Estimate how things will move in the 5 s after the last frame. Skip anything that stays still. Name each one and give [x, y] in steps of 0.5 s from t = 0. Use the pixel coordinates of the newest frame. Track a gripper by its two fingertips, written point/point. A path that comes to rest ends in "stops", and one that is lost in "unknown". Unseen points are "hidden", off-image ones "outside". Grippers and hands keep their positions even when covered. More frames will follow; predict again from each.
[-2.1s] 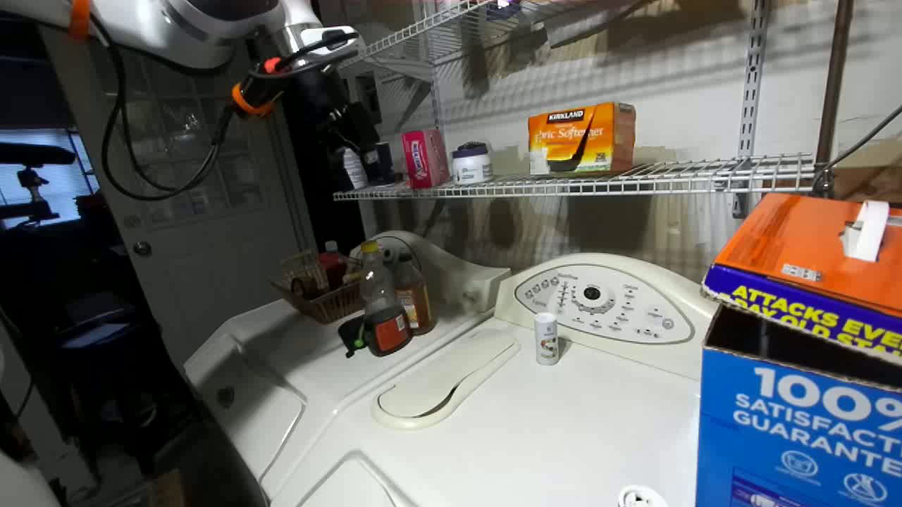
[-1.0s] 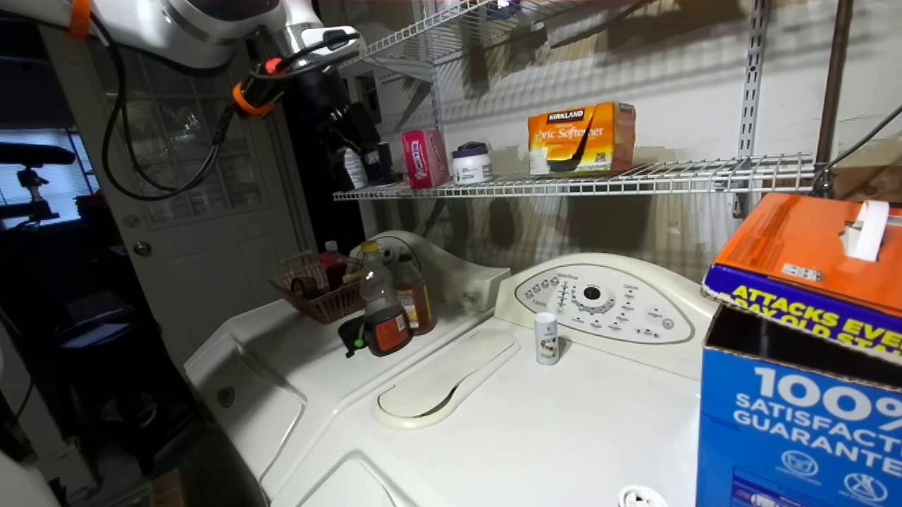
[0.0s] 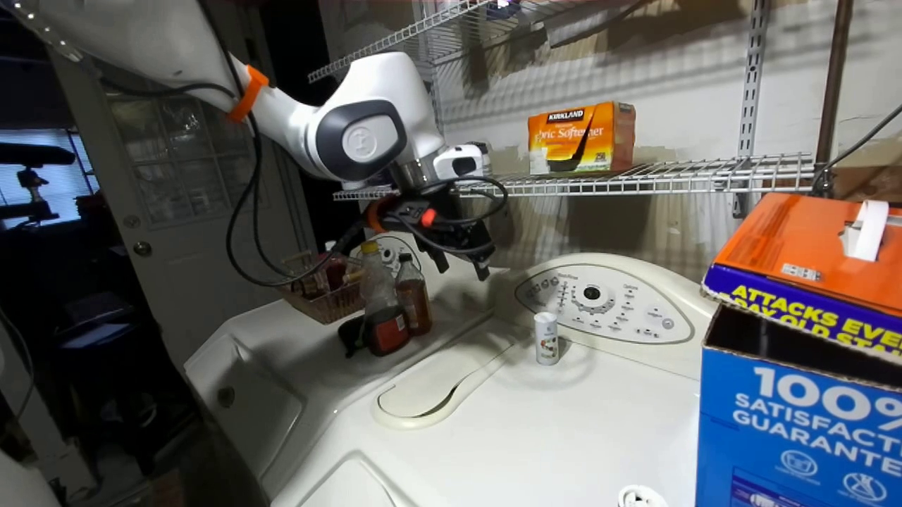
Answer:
small white can: [547, 339] [547, 339] [547, 339] [547, 339] [547, 339] [547, 339] [547, 339] [547, 339] [548, 338] [552, 323] [544, 268]
gripper: [484, 277]/[447, 270] [504, 315]/[467, 303] [535, 320]/[498, 307] [543, 321]/[507, 306] [551, 320]/[514, 305] [551, 319]/[515, 304] [557, 320]/[520, 306] [563, 327]/[526, 312] [562, 332]/[539, 324] [563, 316]/[545, 310] [560, 257]/[541, 254]

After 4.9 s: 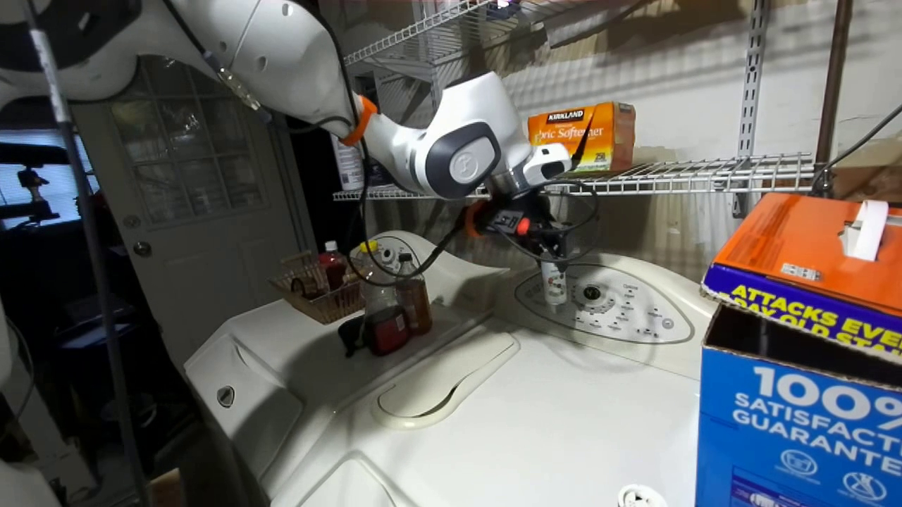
small white can: [554, 280] [518, 235] [510, 225] [501, 200] [482, 152] [485, 150] [491, 156] [494, 159] stops
gripper: [565, 270]/[546, 266] [531, 225]/[513, 223] [523, 216]/[505, 215] [515, 190]/[497, 190] [487, 131]/[470, 134] [493, 131]/[476, 135] [503, 147]/[486, 151] [505, 150]/[488, 154] [511, 149]/[479, 156] [509, 154]/[475, 160] [500, 154]/[465, 161]

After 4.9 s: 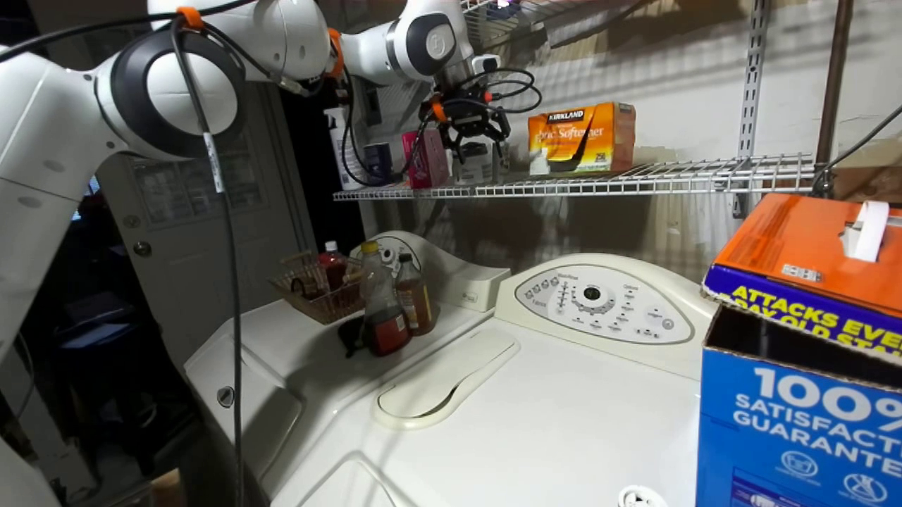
gripper: [502, 155]/[467, 161] [483, 148]/[445, 155] [481, 149]/[441, 154] [461, 185]/[427, 186] [427, 252]/[408, 248] [423, 257]/[405, 253] [428, 261]/[410, 255] [484, 345]/[475, 319] [568, 439]/[571, 388] [577, 443]/[582, 391] [610, 482]/[620, 415]

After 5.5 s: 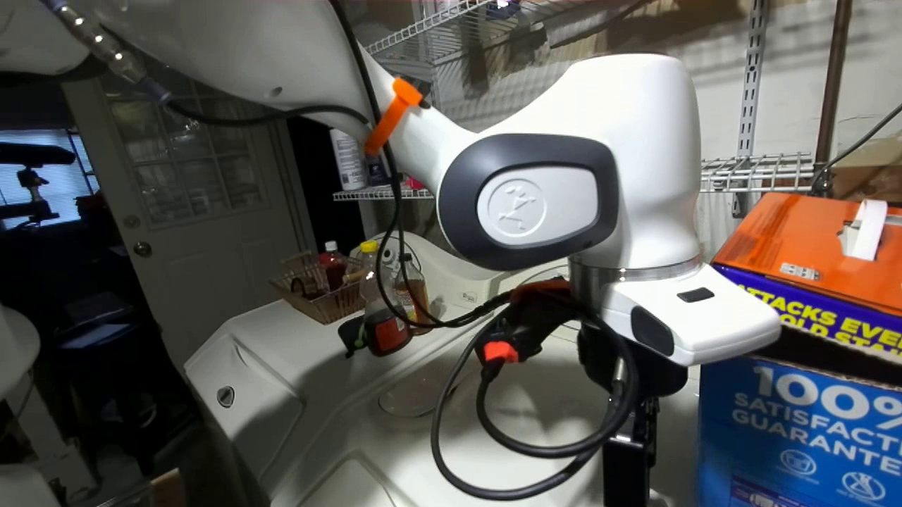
dark drink can with silver top: [641, 501] hidden hidden [631, 456] [564, 330] [536, 276] [545, 244] [584, 217] [612, 182] [622, 165] [631, 148]
gripper: outside/[643, 455] outside/[646, 484] outside [654, 483]/[651, 449] [571, 304]/[563, 292] [544, 271]/[535, 264] [550, 235]/[538, 227] [601, 214]/[581, 209] [627, 164]/[604, 163] [634, 157]/[610, 158] [647, 138]/[622, 141]

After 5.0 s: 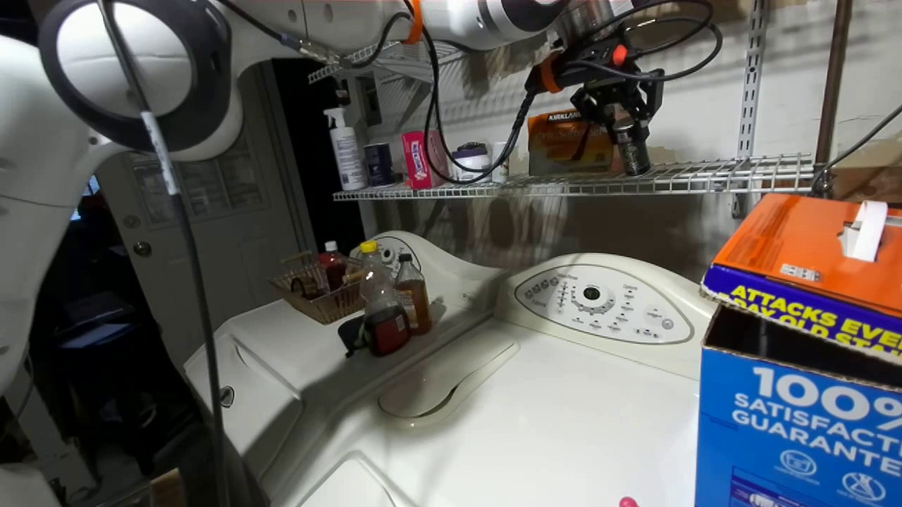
dark drink can with silver top: [631, 148] [639, 148] [648, 148] [651, 145] [652, 145] [656, 144] [658, 132] [620, 117] [576, 112] [532, 110] [488, 108]
gripper: [647, 138]/[622, 141] [661, 140]/[635, 144] [664, 139]/[638, 144] [665, 135]/[639, 140] [665, 136]/[640, 141] [670, 133]/[645, 138] [673, 120]/[647, 126] [637, 102]/[611, 111] [601, 107]/[575, 116] [527, 97]/[505, 105] [501, 95]/[479, 103]

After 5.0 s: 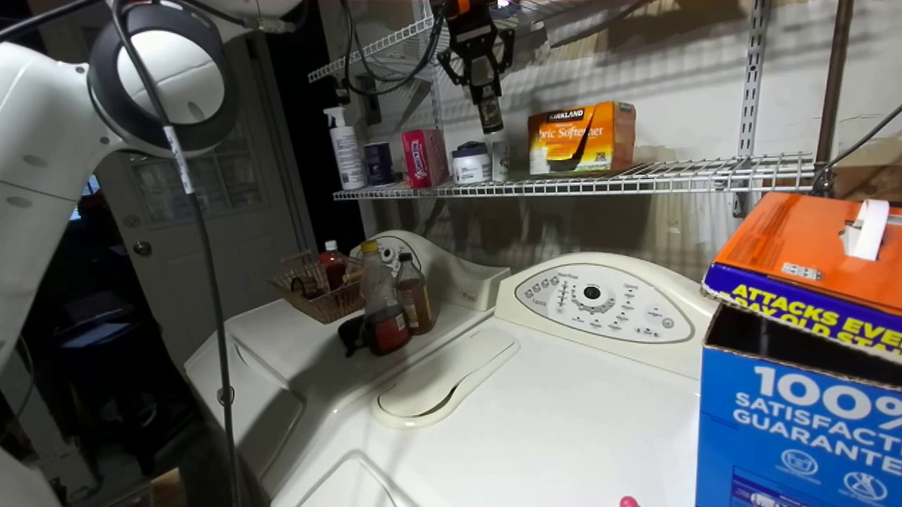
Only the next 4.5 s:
dark drink can with silver top: [488, 108] [482, 126] [477, 143] [481, 155] [496, 160] [502, 159] [502, 158] [502, 159] [498, 160] [493, 161]
gripper: [501, 95]/[479, 103] [482, 112]/[462, 118] [476, 134]/[457, 139] [493, 147]/[474, 152] [508, 150]/[489, 156] [512, 150]/[494, 159] [511, 148]/[495, 157] [510, 149]/[494, 159] [507, 151]/[492, 161] [499, 151]/[486, 161]

